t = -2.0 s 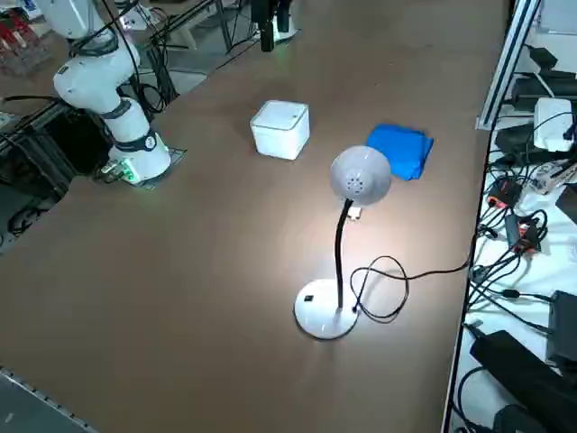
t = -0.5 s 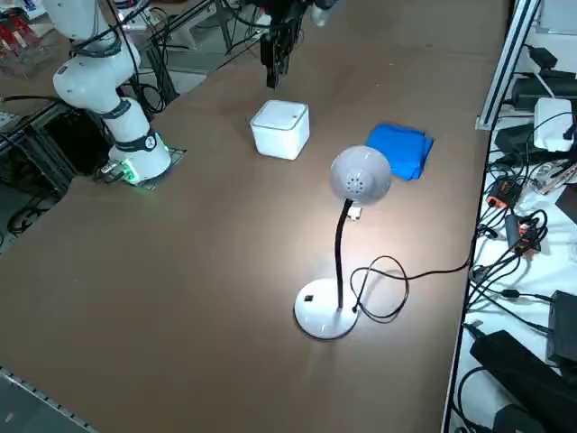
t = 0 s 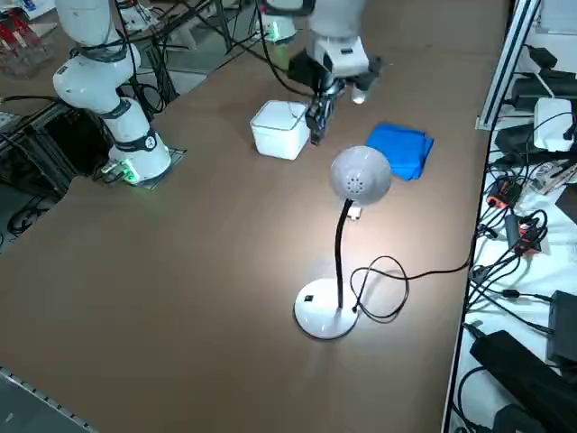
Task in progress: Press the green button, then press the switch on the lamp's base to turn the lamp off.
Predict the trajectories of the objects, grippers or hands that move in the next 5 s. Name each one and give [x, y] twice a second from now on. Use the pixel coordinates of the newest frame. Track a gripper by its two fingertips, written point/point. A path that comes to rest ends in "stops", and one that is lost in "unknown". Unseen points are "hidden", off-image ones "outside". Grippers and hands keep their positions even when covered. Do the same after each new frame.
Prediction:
gripper: [317, 140]/[317, 140] [351, 177]/[351, 177] [362, 189]/[362, 189] stops

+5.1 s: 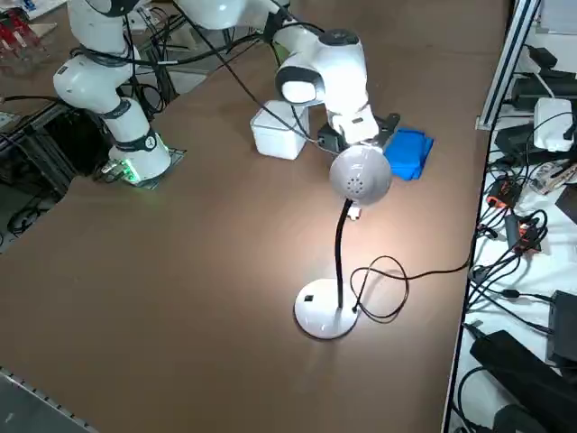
gripper: [360, 190]/[360, 190] [360, 176]/[360, 176] [349, 158]/[349, 158] [311, 137]/[311, 136] [273, 147]/[273, 146] [239, 215]/[239, 215] [255, 263]/[256, 263] [284, 284]/[284, 284] [301, 284]/[301, 283] [303, 289]/[304, 288] [304, 293]/[304, 293]

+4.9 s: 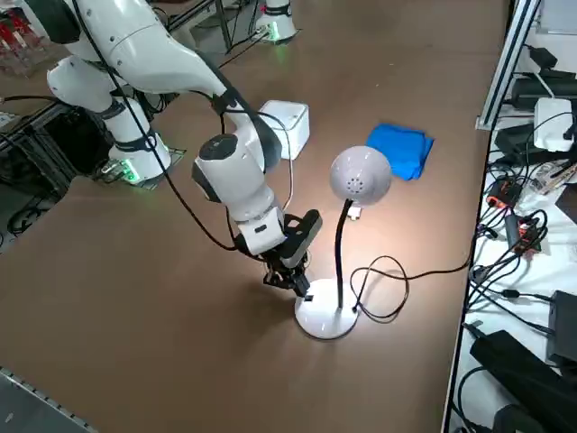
gripper: [303, 293]/[304, 292] [304, 293]/[304, 293] [305, 293]/[305, 293] [305, 296]/[305, 296] [306, 295]/[307, 295] [291, 260]/[291, 260] [252, 208]/[252, 207] [265, 135]/[275, 124] [294, 76]/[313, 58] [287, 51]/[303, 34] [269, 63]/[287, 44]

